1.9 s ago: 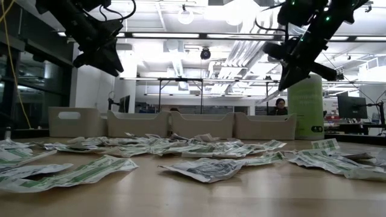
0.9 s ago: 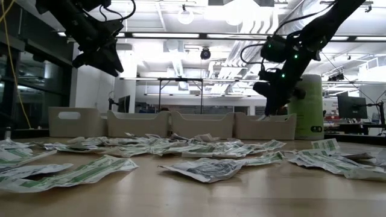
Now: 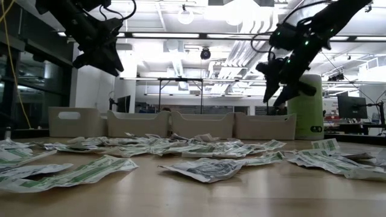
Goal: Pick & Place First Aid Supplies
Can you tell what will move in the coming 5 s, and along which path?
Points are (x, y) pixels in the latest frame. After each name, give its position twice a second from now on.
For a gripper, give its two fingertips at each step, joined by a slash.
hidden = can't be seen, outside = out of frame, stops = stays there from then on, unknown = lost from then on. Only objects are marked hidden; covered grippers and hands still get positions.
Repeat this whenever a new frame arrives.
white and green bandage packet: (325, 146) (325, 146) (325, 146) (325, 146) (325, 146) (316, 146) (298, 138) (274, 104) (265, 102) (262, 108) (258, 116)
robot's right gripper: (265, 102)/(274, 106) (280, 100)/(291, 106) (309, 117)/(325, 123) (320, 126)/(338, 136) (318, 146)/(338, 156) (322, 150)/(323, 151) (303, 136)/(303, 136) (278, 93)/(278, 93) (270, 83)/(270, 83) (266, 97)/(266, 97) (261, 109)/(262, 109)

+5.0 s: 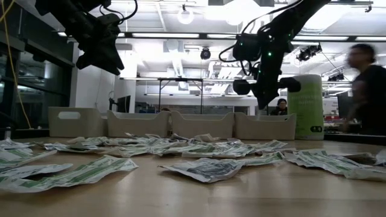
white and green bandage packet: (268, 146) (268, 146) (268, 146) (268, 146) (268, 146) (268, 146) (268, 147) (266, 148) (258, 137) (256, 106) (262, 95)
robot's right gripper: (261, 109)/(262, 109) (262, 110)/(270, 109) (252, 100)/(261, 101) (257, 104)/(266, 107) (270, 127)/(279, 132) (273, 137)/(282, 145) (273, 141)/(281, 149) (274, 145)/(278, 148) (277, 143)/(277, 143) (267, 94)/(267, 94) (272, 88)/(272, 88)

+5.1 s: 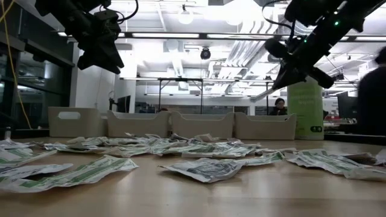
white and green bandage packet: (263, 95) (264, 103) (253, 110) hidden hidden hidden hidden hidden hidden hidden hidden
robot's right gripper: (273, 90)/(273, 90) (273, 97)/(273, 97) (259, 109)/(259, 109) (257, 114)/(261, 115) (253, 103)/(260, 108) (267, 103)/(276, 109) (281, 106)/(292, 114) (296, 118)/(310, 128) (288, 142)/(303, 154) (284, 144)/(299, 156) (281, 143)/(294, 155)

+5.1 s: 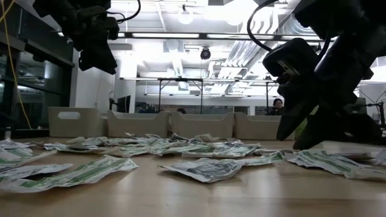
white rectangular wipe packet: (274, 151) (272, 151) (264, 149) (254, 115) (245, 91) (237, 75) (230, 77) (229, 80) (211, 90) (203, 109) (202, 115)
wide green-striped bandage packet: (236, 151) (236, 151) (229, 151) stops
robot's left gripper: (115, 73)/(116, 67) (115, 73)/(116, 67) (115, 73)/(116, 67) (115, 73)/(116, 66) (126, 62)/(127, 54) (132, 55)/(133, 47) (132, 56)/(134, 47) (132, 61)/(135, 53) stops
robot's right gripper: (279, 142)/(292, 154) (279, 143)/(289, 152) (277, 147)/(277, 147) (266, 112)/(266, 112) (260, 68)/(260, 68) (248, 66)/(248, 66) (240, 71)/(240, 71) (237, 75)/(237, 75) (219, 87)/(219, 87) (206, 101)/(206, 101) (207, 108)/(209, 109)

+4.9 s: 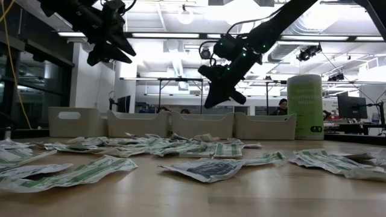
small white sachet: (233, 142) (233, 142) (233, 142) (233, 142) (233, 142) (233, 142) (233, 142) (232, 142) (228, 130) (216, 103) (202, 73)
robot's left gripper: (132, 62)/(135, 56) (132, 63)/(135, 56) (126, 64)/(127, 57) (126, 63)/(126, 56) (124, 65)/(124, 58) (124, 67)/(125, 60) (124, 67)/(126, 60) (124, 68)/(126, 61) (129, 63)/(131, 56) (143, 54)/(145, 47) (167, 49)/(169, 42)
robot's right gripper: (206, 107)/(207, 107) (209, 99)/(214, 103) (237, 89)/(241, 92) (239, 106)/(240, 107) (236, 124)/(235, 124) (239, 140)/(237, 139) (240, 144)/(237, 144) (239, 146)/(239, 146) (234, 131)/(234, 131) (218, 93)/(218, 93) (199, 60)/(199, 60)

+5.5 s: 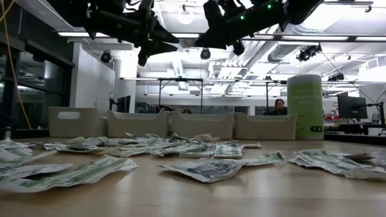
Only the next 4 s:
small white sachet: (188, 43) (185, 39) (185, 38) (185, 38) (180, 52) (150, 90) (141, 111) hidden hidden
robot's left gripper: (178, 49)/(180, 42) (179, 46)/(181, 39) (181, 42)/(181, 38) (181, 39)/(181, 39) (173, 56)/(173, 56) (143, 91)/(143, 91) (137, 113)/(137, 113) (137, 114)/(141, 112) (153, 77)/(155, 74)
robot's right gripper: (195, 44)/(195, 44) (193, 39)/(193, 39) (192, 38)/(192, 38) (193, 38)/(193, 38) (196, 45)/(202, 49) (196, 50)/(204, 55) (196, 50)/(204, 56) (196, 51)/(204, 56) (207, 76)/(216, 83)

